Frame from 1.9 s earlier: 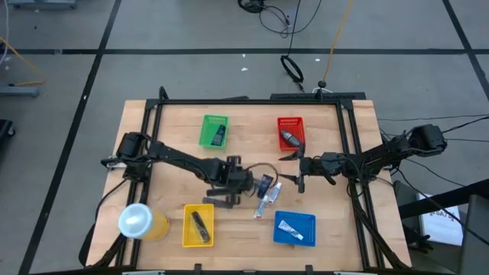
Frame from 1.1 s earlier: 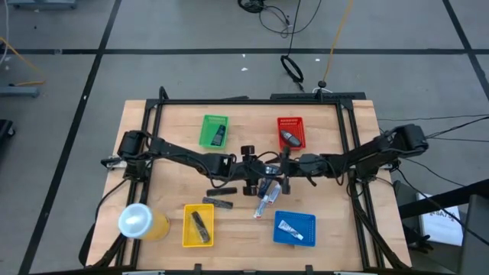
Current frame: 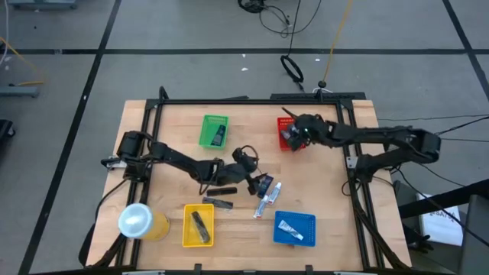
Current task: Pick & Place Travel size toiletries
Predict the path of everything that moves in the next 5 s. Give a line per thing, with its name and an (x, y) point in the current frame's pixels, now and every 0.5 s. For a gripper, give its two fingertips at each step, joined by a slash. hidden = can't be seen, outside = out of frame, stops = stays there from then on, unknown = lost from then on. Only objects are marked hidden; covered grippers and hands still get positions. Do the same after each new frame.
dark navy tube: (264, 186) (264, 186) (264, 186) (264, 186) (264, 186) (265, 184) (249, 167) (238, 155) hidden hidden hidden
robot's left gripper: (260, 159)/(267, 173) (256, 161)/(263, 173) (256, 162)/(262, 174) (257, 163)/(264, 172) (256, 171)/(264, 180) (259, 182)/(266, 191) (252, 175)/(254, 180) (210, 141)/(215, 145) (204, 130)/(211, 133) (212, 126)/(224, 134) (242, 148)/(251, 160)
robot's right gripper: (290, 131)/(297, 125) (287, 130)/(297, 122) (279, 139)/(286, 128) (277, 170)/(281, 158) (277, 169)/(282, 157) (277, 169)/(281, 158) (277, 171)/(281, 159) (277, 171)/(281, 159) (277, 171)/(281, 159) (277, 171)/(281, 159) (277, 193)/(275, 180)

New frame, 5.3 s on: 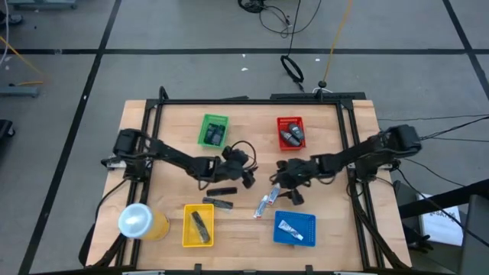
white toothpaste tube: (274, 193) (280, 195) (287, 202) (296, 225) stops
plastic-wrapped black comb: hidden hidden hidden hidden (225, 168) (225, 168) (243, 173) (256, 178) hidden hidden (278, 178)
robot's left gripper: (249, 156)/(258, 167) (249, 156)/(258, 167) (244, 156)/(254, 166) (246, 159)/(255, 170) (256, 171)/(261, 186) (218, 170)/(221, 182) (241, 172)/(241, 173) (260, 179)/(260, 180) (259, 183)/(259, 184) (263, 184)/(263, 185) (263, 187)/(263, 191)
robot's right gripper: (276, 196)/(271, 185) (276, 192)/(274, 188) (292, 213)/(292, 211) (299, 229)/(300, 225) (289, 214)/(288, 203) (273, 187)/(273, 177) (273, 186)/(274, 175) (274, 179)/(277, 171) (264, 186)/(267, 178) (271, 187)/(272, 184) (280, 180)/(280, 180)

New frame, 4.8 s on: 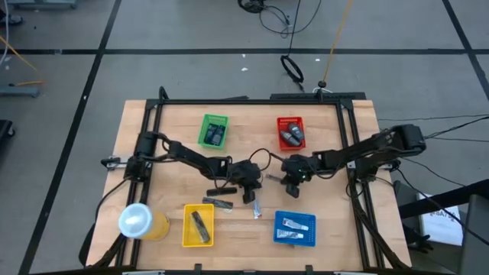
plastic-wrapped black comb: (280, 180) (274, 176) hidden hidden hidden (195, 223) (196, 228) stops
robot's left gripper: (261, 188)/(261, 188) (269, 167)/(270, 179) (268, 171)/(268, 175) (255, 172)/(255, 172) (203, 198)/(203, 198) (193, 227)/(193, 227) (197, 223)/(197, 228) (185, 207)/(187, 216) (227, 174)/(228, 182) (235, 178)/(235, 182) (238, 177)/(238, 181)
robot's right gripper: (280, 183)/(280, 183) (274, 178)/(274, 178) (272, 177)/(272, 176) (268, 177)/(268, 170) (267, 170)/(269, 158) stops

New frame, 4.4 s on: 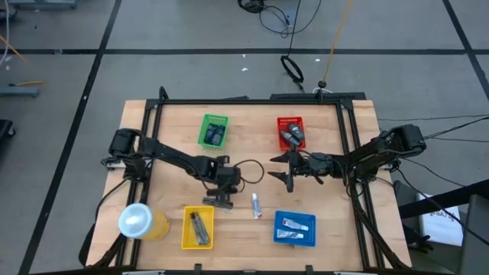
robot's left gripper: (231, 179)/(231, 185) (244, 169)/(245, 174) (232, 188)/(231, 193) (254, 177)/(254, 182) (242, 180)/(242, 184) (237, 187)/(237, 187) (241, 186)/(241, 186) (241, 184)/(241, 184) (243, 181)/(243, 181) (245, 179)/(245, 179) (244, 174)/(244, 174)
robot's right gripper: (268, 172)/(269, 160) (268, 172)/(269, 160) (268, 172)/(269, 160) (268, 172)/(269, 160) (263, 178)/(264, 168) (246, 179)/(246, 168) (253, 185)/(252, 176) (259, 190)/(258, 184) stops

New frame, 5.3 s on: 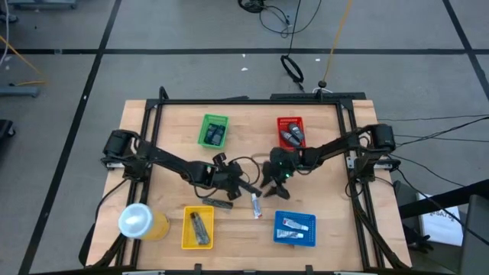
black folding comb: (248, 187) (247, 186) (246, 184) hidden hidden hidden hidden hidden hidden (258, 169) (246, 175)
robot's left gripper: (240, 174)/(240, 174) (241, 177)/(241, 177) (237, 180)/(237, 180) (243, 197)/(243, 197) (252, 190)/(252, 190) (255, 186)/(255, 186) (255, 186)/(255, 187) (258, 179)/(258, 180) (255, 160)/(256, 169) (254, 164)/(254, 165) (249, 172)/(249, 172)
robot's right gripper: (262, 197)/(259, 188) (259, 201)/(257, 193) (256, 174)/(257, 166) (257, 190)/(256, 183) (261, 189)/(261, 182) (260, 188)/(262, 182) (264, 185)/(264, 185) (267, 165)/(267, 165) (263, 170)/(263, 169) (263, 169)/(263, 169) (262, 174)/(262, 172)

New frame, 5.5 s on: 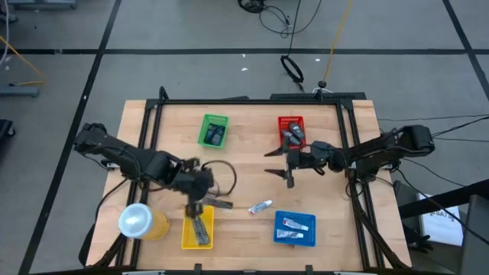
white toothpaste tube with red mark: (261, 207) (261, 207) (261, 207) (261, 207) (261, 207) (263, 205) (267, 203) (276, 213) (287, 226) (289, 229) (289, 229)
black folding comb: (205, 196) hidden hidden (196, 231) stops
robot's left gripper: (209, 191)/(209, 191) (183, 225)/(183, 225) (192, 220)/(191, 225) (215, 183)/(214, 196) (244, 160)/(248, 171) (242, 155)/(247, 165) (242, 157)/(248, 167) (242, 157)/(247, 167) (243, 158)/(248, 169) (238, 175)/(239, 188) (221, 206)/(221, 208)
robot's right gripper: (264, 168)/(264, 155) (266, 172)/(265, 159) (266, 173)/(265, 160) (266, 175)/(265, 162) (262, 193)/(259, 181) (259, 208)/(257, 198) (263, 203)/(262, 201) (290, 224)/(290, 222) (290, 225)/(291, 218) (264, 181)/(266, 172) (266, 179)/(266, 170)

